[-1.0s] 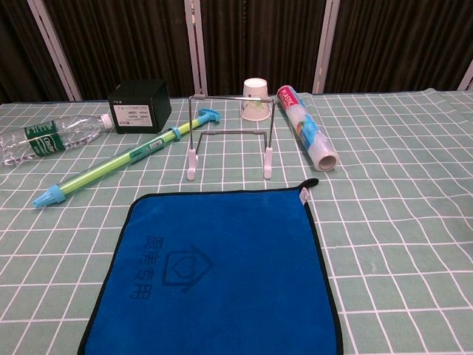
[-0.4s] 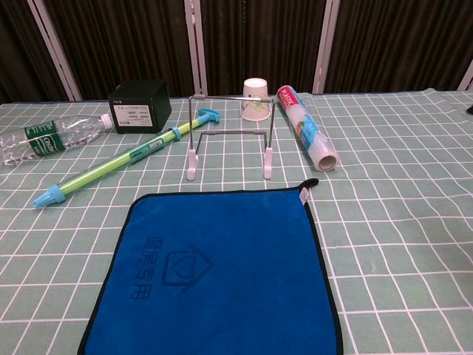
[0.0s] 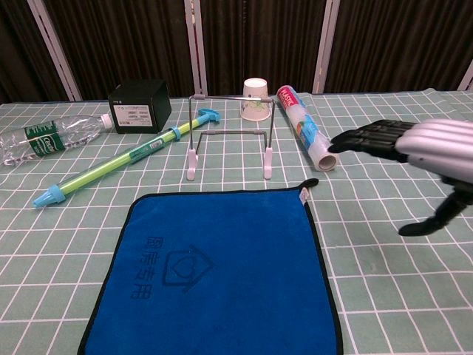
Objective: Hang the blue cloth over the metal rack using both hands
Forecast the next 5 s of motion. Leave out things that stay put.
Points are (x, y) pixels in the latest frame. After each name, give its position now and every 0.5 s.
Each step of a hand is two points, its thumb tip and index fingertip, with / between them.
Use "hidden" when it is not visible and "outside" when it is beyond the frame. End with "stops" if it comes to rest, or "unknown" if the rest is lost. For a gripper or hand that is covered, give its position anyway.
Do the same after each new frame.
left robot hand: outside outside outside outside outside outside (0, 200)/(40, 153) (67, 237)/(103, 201) (101, 260)/(135, 232) (113, 267)/(148, 242) (129, 260)/(155, 248)
right robot hand: (399, 232)/(328, 149) (323, 251)/(248, 197) (321, 254)/(245, 210) (322, 258)/(247, 216) (309, 256)/(246, 219) (301, 253)/(275, 239) (295, 250)/(286, 247) (293, 251)/(283, 247) (294, 249)/(285, 245) stops

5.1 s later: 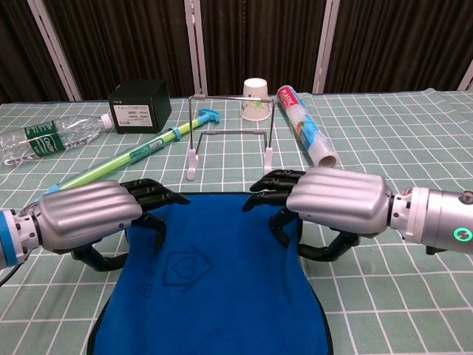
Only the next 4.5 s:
blue cloth with black trim: (214, 272) (215, 265) (203, 153) (192, 71) (193, 49) (199, 83) (199, 115) (205, 125) (207, 134) (209, 138)
left robot hand: (133, 258)/(157, 249) (139, 214)/(154, 209) (135, 102)/(152, 86) (126, 36)/(143, 16) outside (129, 42)/(141, 24) (127, 82)/(139, 66) (128, 95)/(140, 79) (120, 111)/(133, 64) (55, 112)/(68, 34)
right robot hand: (297, 250)/(287, 246) (293, 214)/(283, 209) (272, 97)/(258, 84) (259, 25)/(245, 9) outside (270, 36)/(261, 20) (274, 76)/(265, 62) (283, 88)/(274, 76) (291, 106)/(268, 60) (356, 116)/(324, 32)

